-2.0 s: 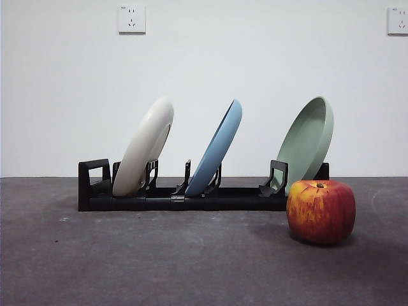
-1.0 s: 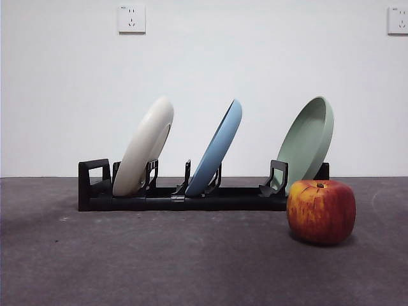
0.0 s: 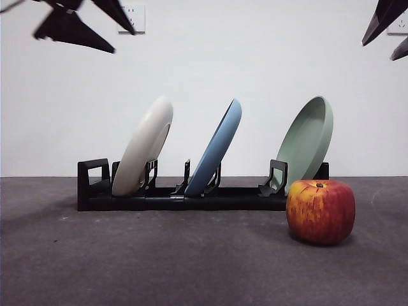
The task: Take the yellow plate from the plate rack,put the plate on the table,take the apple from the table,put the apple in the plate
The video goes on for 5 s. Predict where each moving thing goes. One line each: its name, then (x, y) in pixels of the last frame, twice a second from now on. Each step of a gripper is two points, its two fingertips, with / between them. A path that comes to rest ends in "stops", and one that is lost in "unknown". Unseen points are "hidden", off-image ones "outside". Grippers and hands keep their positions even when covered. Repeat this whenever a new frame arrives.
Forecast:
pale yellow plate: (143, 146) (143, 146) (145, 144) (115, 23) (99, 59) (125, 166) (146, 234) stops
red and yellow apple: (321, 212) (321, 212) (321, 212) (321, 212) (321, 212) (321, 212) (321, 212) (321, 212) (320, 206) (320, 190) (261, 135)
left gripper: (115, 52)/(135, 34) (145, 109)/(170, 99) (164, 102)/(168, 102) outside (145, 45)/(152, 43) (182, 157)/(188, 153) (204, 197)/(230, 195) (203, 113)/(265, 117) outside outside outside
right gripper: (363, 45)/(391, 59) (363, 45)/(392, 60) (363, 45)/(392, 61) (362, 45)/(391, 61) (365, 49)/(395, 64) (367, 51)/(396, 66) (356, 50)/(392, 69) (316, 82)/(368, 101) (285, 148)/(346, 153) (292, 187)/(352, 179) (233, 146)/(292, 138)

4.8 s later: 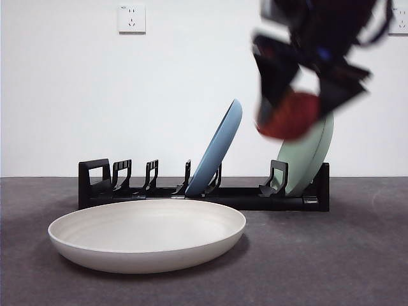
red and yellow apple: (289, 115) (212, 169) (165, 204) (165, 208) stops
right gripper: (261, 124)/(320, 117) (185, 184)/(243, 174) (137, 223)/(195, 211) (135, 223)/(199, 213) (129, 160)/(197, 165) (194, 43)/(235, 59) outside (388, 14)/(407, 27) outside outside outside

